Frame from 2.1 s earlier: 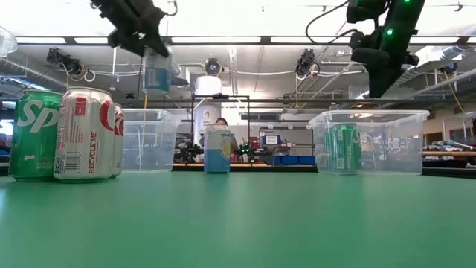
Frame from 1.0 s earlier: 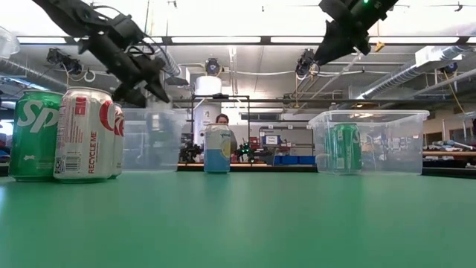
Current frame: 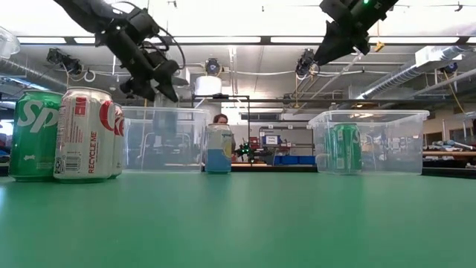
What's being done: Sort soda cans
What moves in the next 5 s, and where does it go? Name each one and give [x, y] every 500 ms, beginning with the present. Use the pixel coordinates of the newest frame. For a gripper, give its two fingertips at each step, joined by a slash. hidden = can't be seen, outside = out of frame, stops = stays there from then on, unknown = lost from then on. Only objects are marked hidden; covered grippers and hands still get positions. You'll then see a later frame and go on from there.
blue and white soda can: [165, 115] [181, 105] [187, 100] [195, 90] [203, 74] [209, 65] [214, 58] [214, 58] [215, 57] [209, 66] [189, 91]
robot's left gripper: [163, 104]/[177, 101] [178, 95]/[189, 92] [189, 92]/[196, 85] [196, 88]/[203, 80] [203, 66]/[205, 52] [211, 59]/[211, 45] [215, 53]/[214, 37] [214, 54]/[213, 38] [210, 56]/[213, 39] [191, 36]/[194, 22] [183, 34]/[183, 29]
robot's right gripper: [314, 61]/[318, 64] [309, 59]/[313, 62] [309, 59]/[313, 62] [266, 48]/[269, 52] [228, 55]/[234, 63] [210, 47]/[222, 61] [208, 45]/[219, 61] [197, 48]/[206, 62] [201, 51]/[210, 63] [191, 53]/[203, 65] [168, 77]/[183, 86]

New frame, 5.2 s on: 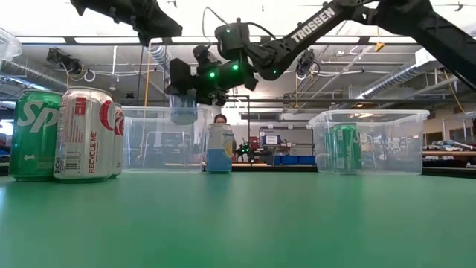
blue and white soda can: [183, 99] [186, 97] [178, 96] [172, 96] [173, 96] [173, 96] [173, 96] [172, 96] [170, 95] [159, 96] [149, 96]
robot's left gripper: [182, 35]/[183, 30] [182, 33]/[182, 28] [182, 32]/[182, 27] [179, 45]/[180, 42] [175, 58]/[175, 57] [167, 71]/[172, 59] [165, 82]/[174, 69] [165, 86]/[171, 76] [164, 81]/[169, 73] [157, 69]/[162, 62] [147, 70]/[152, 64]
robot's right gripper: [167, 89]/[183, 96] [169, 92]/[185, 98] [170, 84]/[185, 92] [154, 88]/[169, 97] [155, 89]/[170, 97] [155, 88]/[169, 95] [154, 88]/[168, 95] [154, 88]/[168, 95] [153, 85]/[169, 93] [152, 81]/[169, 89] [162, 88]/[177, 93]

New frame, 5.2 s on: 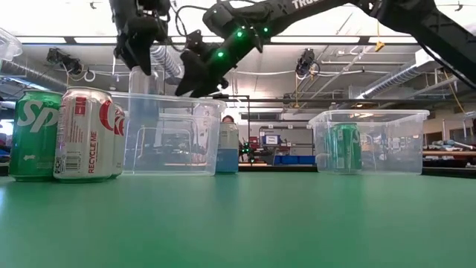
blue and white soda can: [144, 96] [136, 121] [136, 134] [139, 142] [140, 145] stops
blue and white soda can: [225, 148] [225, 148] [225, 148] [225, 148] [225, 148] [225, 148] [225, 148] [225, 148] [225, 148] [225, 148] [231, 140]
robot's left gripper: [142, 82]/[147, 78] [131, 109]/[138, 107] [134, 119]/[141, 119] [138, 128]/[146, 129] [136, 128]/[146, 130] [142, 112]/[152, 112] [165, 72]/[169, 65] [165, 67]/[167, 61] [170, 64]/[171, 58] [170, 64]/[171, 58] [160, 66]/[162, 61]
robot's right gripper: [177, 94]/[190, 98] [196, 62]/[208, 69] [206, 53]/[217, 60] [206, 53]/[217, 60] [206, 53]/[217, 60] [223, 71]/[230, 72] [226, 90]/[231, 95] [223, 105]/[230, 110] [222, 118]/[229, 122] [217, 125]/[224, 130] [220, 127]/[226, 130]

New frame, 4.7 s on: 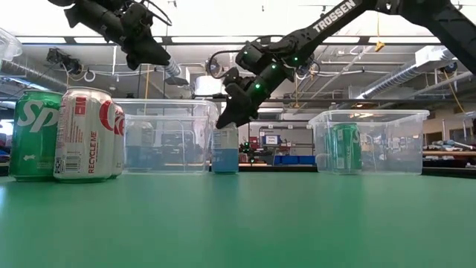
blue and white soda can: [140, 146] [140, 146] [140, 146] [140, 146] [147, 146] [165, 146] [188, 146] [200, 146] stops
blue and white soda can: [225, 148] [235, 134] [242, 108] [245, 72] [246, 65] [233, 55] [216, 65] [213, 92] [215, 116] [214, 138] [214, 142]
clear plastic bin: [160, 136] [160, 136] [160, 136] [160, 136] [168, 137] [195, 138] [222, 138] [231, 138] stops
robot's left gripper: [169, 64]/[170, 59] [149, 64]/[153, 60] [104, 73]/[107, 72] [85, 102]/[85, 102] [110, 121]/[110, 121] [142, 124]/[142, 124] [177, 126]/[177, 126] [183, 112]/[183, 112] [170, 102]/[170, 102] stops
robot's right gripper: [216, 127]/[223, 131] [226, 121]/[232, 123] [235, 74]/[241, 78] [241, 41]/[247, 48] [241, 41]/[247, 48] [230, 26]/[235, 35] [213, 38]/[220, 47] [208, 61]/[215, 69] [204, 88]/[212, 96] [201, 116]/[209, 121] [201, 117]/[210, 122]

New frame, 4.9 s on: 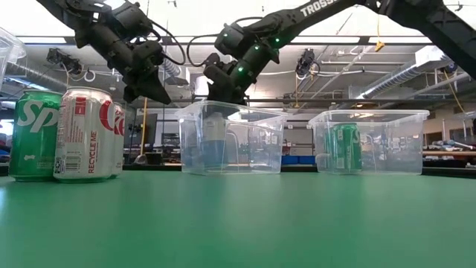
blue and white soda can: [200, 146] [200, 146] [200, 146] [200, 146] [201, 146] [205, 146] [216, 146] [231, 146] [239, 146] stops
blue and white soda can: [214, 141] [215, 144] [216, 146] [216, 146] [216, 146] [215, 146] [219, 146] [233, 145] [242, 146] stops
clear plastic bin: [231, 138] [231, 138] [231, 138] [231, 138] [233, 138] [237, 138] [246, 138] [262, 137] [271, 138] stops
clear plastic bin: [9, 54] [9, 54] [9, 54] [9, 58] [10, 65] [11, 71] stops
robot's left gripper: [169, 103]/[170, 103] [169, 104]/[169, 103] [169, 104]/[169, 103] [180, 116]/[180, 116] [182, 128]/[182, 128] [185, 128]/[186, 128] [195, 129]/[195, 129] [208, 118]/[208, 118] [208, 102]/[208, 102] [209, 90]/[209, 89] [237, 105]/[237, 105]
robot's right gripper: [201, 117]/[210, 122] [202, 118]/[211, 123] [203, 116]/[212, 121] [242, 90]/[247, 90] [289, 114]/[289, 114] [287, 115]/[287, 115] [288, 93]/[288, 93] [274, 115]/[274, 115] [291, 130]/[291, 130] [285, 115]/[285, 115] [291, 66]/[291, 66]

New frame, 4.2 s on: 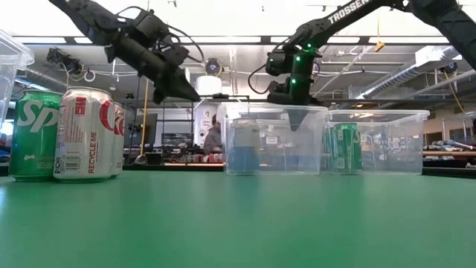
robot's left gripper: [200, 99]/[200, 99] [228, 76]/[228, 76] [232, 117]/[232, 117] [223, 121]/[224, 121] [229, 113]/[229, 112] [193, 94]/[193, 94] [101, 54]/[101, 53] [41, 35]/[39, 30] [31, 55]/[14, 37] [17, 78]/outside [15, 63]/outside
robot's right gripper: [295, 131]/[295, 131] [283, 92]/[283, 92] [294, 67]/[294, 67] [298, 80]/[298, 80] [296, 90]/[296, 90] [302, 119]/[302, 119] [296, 100]/[296, 100] [297, 90]/[297, 90] stops

